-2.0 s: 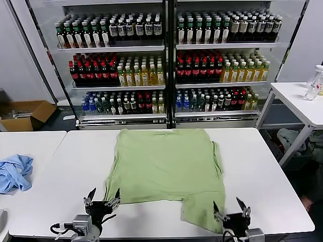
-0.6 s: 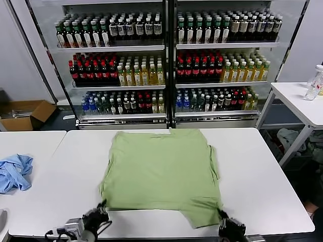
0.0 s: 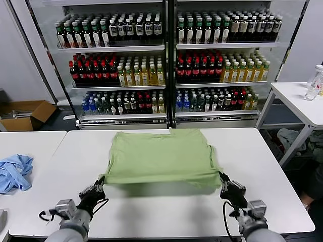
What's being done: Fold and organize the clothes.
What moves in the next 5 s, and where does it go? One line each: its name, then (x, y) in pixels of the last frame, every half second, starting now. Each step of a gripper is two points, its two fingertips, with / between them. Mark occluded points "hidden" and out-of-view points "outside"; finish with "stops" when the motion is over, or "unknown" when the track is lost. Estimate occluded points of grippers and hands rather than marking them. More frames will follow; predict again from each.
light green polo shirt: (163, 158) (161, 156) (161, 156) (161, 156) (161, 156) (164, 162) (162, 181) (163, 187) stops
robot's left gripper: (104, 175)/(105, 175) (105, 163)/(107, 163) (96, 167)/(109, 165) (98, 175)/(111, 172) (107, 177)/(110, 177) (107, 184)/(108, 184) (96, 206)/(98, 205) (79, 190)/(93, 188) (90, 166)/(109, 164) (106, 156)/(124, 156) (108, 157)/(121, 157)
robot's right gripper: (217, 165)/(216, 165) (209, 154)/(205, 155) (220, 162)/(205, 166) (216, 175)/(201, 178) (209, 180)/(205, 181) (214, 191)/(212, 192) (219, 207)/(215, 208) (228, 177)/(212, 183) (217, 151)/(199, 156) (202, 141)/(187, 145) (195, 142)/(183, 145)

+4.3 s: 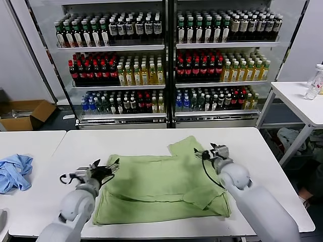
light green polo shirt: (163, 187) (163, 186) (163, 185) (163, 184) (163, 183) (164, 189) (165, 193) (165, 193) (163, 193) (158, 192) (149, 190)
robot's left gripper: (102, 159)/(120, 158) (106, 156)/(122, 156) (112, 160)/(118, 160) (111, 157)/(112, 157) (107, 153)/(108, 153) (111, 170)/(112, 171) (106, 178)/(113, 179) (99, 187)/(114, 188) (109, 194)/(111, 194) (93, 192)/(94, 192) (56, 169)/(58, 169)
robot's right gripper: (207, 143)/(192, 147) (198, 140)/(183, 144) (193, 144)/(186, 145) (191, 135)/(190, 135) (200, 134)/(198, 135) (211, 155)/(210, 156) (215, 169)/(208, 172) (223, 173)/(204, 179) (224, 173)/(205, 179) (226, 170)/(207, 176) (227, 168)/(208, 174)

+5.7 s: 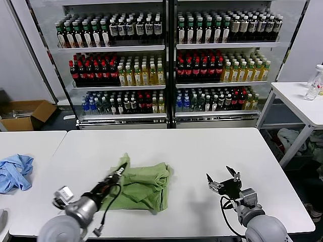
light green polo shirt: (137, 187) (137, 188) (137, 188) (137, 188) (136, 188) (122, 186) (91, 175) (104, 172) (132, 174) (146, 177) (148, 177)
robot's left gripper: (127, 164)/(128, 164) (146, 166)/(152, 163) (109, 175)/(126, 172) (108, 185)/(122, 182) (116, 184)/(120, 183) (106, 176)/(107, 175) (60, 155)/(61, 155) (109, 154)/(110, 153) (154, 160)/(155, 160) (167, 155)/(172, 153) (123, 152)/(138, 148)
robot's right gripper: (226, 168)/(207, 175) (227, 167)/(208, 174) (226, 166)/(206, 173) (224, 166)/(205, 173) (224, 167)/(205, 173) (225, 166)/(205, 173) (226, 164)/(206, 170) (229, 163)/(208, 169) (229, 160)/(208, 166) (226, 156)/(206, 162) (208, 160)/(189, 165)

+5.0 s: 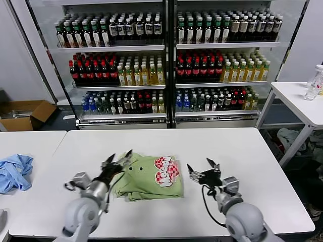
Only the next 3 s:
light green polo shirt: (148, 177) (148, 177) (147, 177) (154, 175) (165, 171) stops
robot's left gripper: (119, 153)/(135, 149) (89, 160)/(107, 157) (80, 164)/(99, 160) (78, 167)/(97, 163) (77, 169)/(97, 166) (77, 167)/(99, 165) (79, 168)/(101, 167)
robot's right gripper: (207, 160)/(188, 166) (187, 166)/(169, 168) (174, 165)/(161, 165) (171, 162)/(168, 162) (192, 148)/(187, 149) (215, 147)/(198, 151) (222, 151)/(200, 155)

